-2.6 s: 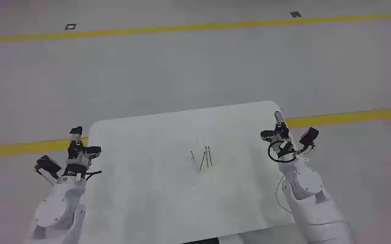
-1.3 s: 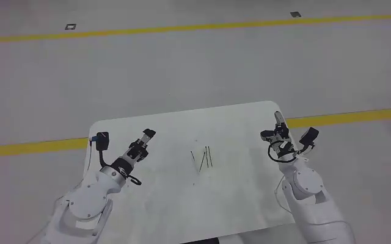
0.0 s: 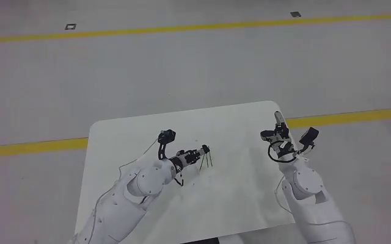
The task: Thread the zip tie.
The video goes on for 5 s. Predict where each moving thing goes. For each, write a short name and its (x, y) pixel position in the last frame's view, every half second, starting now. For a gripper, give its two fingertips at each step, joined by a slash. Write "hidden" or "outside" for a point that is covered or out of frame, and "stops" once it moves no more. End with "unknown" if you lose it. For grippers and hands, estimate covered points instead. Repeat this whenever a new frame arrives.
robot's left gripper: (187, 157)/(210, 148) (191, 153)/(215, 144) (196, 157)/(221, 150) (204, 157)/(232, 155) (202, 153)/(230, 153) (201, 152)/(228, 150) (201, 152)/(229, 150) (200, 153)/(228, 152) (208, 153)/(216, 153) (205, 154)/(213, 154) (204, 155)/(212, 154)
robot's right gripper: (278, 112)/(265, 133) (284, 120)/(269, 139) (282, 126)/(267, 143) stops

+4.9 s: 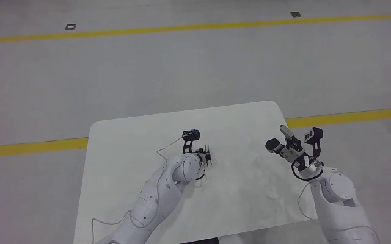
black zip tie: (206, 156) (204, 154) (204, 154) (204, 154) (206, 151) hidden hidden hidden hidden (221, 165) (227, 171)
robot's left gripper: (206, 155)/(211, 155) (206, 155)/(212, 155) (206, 155)/(209, 155) (207, 154)/(208, 154) (208, 150)/(208, 150) (210, 148)/(211, 148) (211, 151)/(211, 151) (217, 157)/(217, 157) (220, 160)/(220, 160) (227, 166)/(227, 166) (232, 169)/(232, 169)
robot's right gripper: (282, 126)/(267, 143) (282, 126)/(267, 143) (282, 126)/(267, 143) (282, 126)/(267, 143) (282, 126)/(267, 143) (282, 126)/(267, 143) (255, 136)/(256, 141) (240, 144)/(246, 146) (235, 144)/(239, 149) (232, 146)/(233, 152) (239, 147)/(234, 155)

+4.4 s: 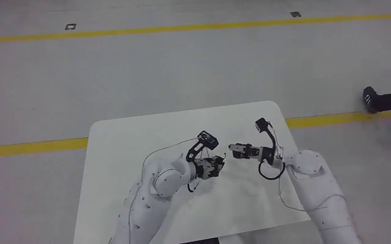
black zip tie: (220, 164) (226, 170) (232, 176) (233, 175) (231, 176) (227, 177) (225, 178) (224, 178) (223, 177) (223, 175) (223, 167)
robot's left gripper: (226, 165)/(226, 165) (230, 168)/(231, 168) (239, 175)/(239, 175) (238, 172)/(238, 172) (235, 171)/(235, 171) (233, 177)/(233, 177) (230, 177)/(230, 177) (229, 177)/(229, 177) (227, 177)/(228, 177) (227, 175)/(228, 175) (221, 169)/(231, 171)
robot's right gripper: (230, 146)/(234, 151) (240, 147)/(234, 155) (238, 148)/(226, 158) (239, 149)/(225, 160) (240, 149)/(225, 160) (232, 154)/(222, 162) (227, 158)/(223, 162) (225, 161)/(222, 164) (223, 163)/(223, 163) (224, 162)/(223, 162) (229, 156)/(229, 156)

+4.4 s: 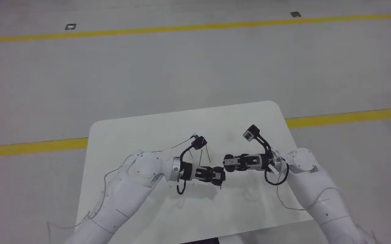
black zip tie: (222, 176) (223, 168) (224, 160) (225, 152) (222, 150) (220, 148) stops
robot's left gripper: (227, 176)/(227, 176) (222, 171)/(231, 172) (220, 160)/(229, 161) (218, 155)/(225, 152) (215, 151)/(220, 146) (215, 151)/(219, 143) (216, 150)/(218, 141) (218, 146)/(220, 140) (220, 146)/(221, 142) stops
robot's right gripper: (223, 163)/(223, 163) (227, 159)/(227, 159) (229, 145)/(229, 145) (232, 142)/(232, 143) (231, 141)/(231, 142) (229, 140)/(228, 140) (226, 141)/(226, 141) stops

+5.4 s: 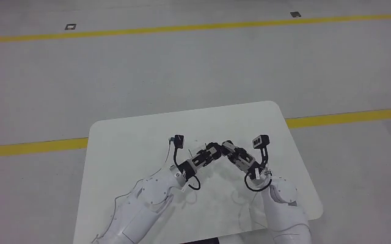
black zip tie: (221, 147) (220, 147) (220, 147) (219, 147) (216, 147) (210, 148) (203, 150) (195, 153) (178, 152) (166, 150) (166, 150)
robot's left gripper: (219, 145)/(219, 143) (218, 145)/(219, 143) (219, 145)/(219, 143) (218, 144)/(218, 144) (217, 144)/(217, 144) (213, 145)/(213, 144) (212, 144)/(212, 144) (190, 150)/(190, 150) (177, 150)/(177, 150) (165, 147)/(165, 147) (165, 147)/(165, 147)
robot's right gripper: (223, 143)/(223, 143) (223, 142)/(222, 142) (222, 142)/(222, 142) (221, 142)/(221, 142) (223, 142)/(223, 142) (250, 138)/(234, 150) (248, 139)/(232, 152) (223, 140)/(220, 152) (223, 140)/(220, 152) (205, 143)/(211, 151) (194, 147)/(207, 152)

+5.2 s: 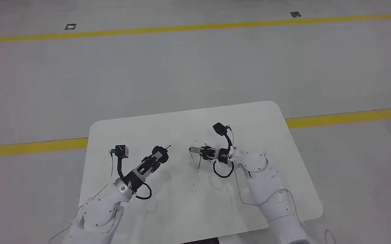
robot's right gripper: (190, 148)/(205, 153) (186, 150)/(200, 153) (189, 153)/(196, 154) (193, 154)/(195, 154) stops

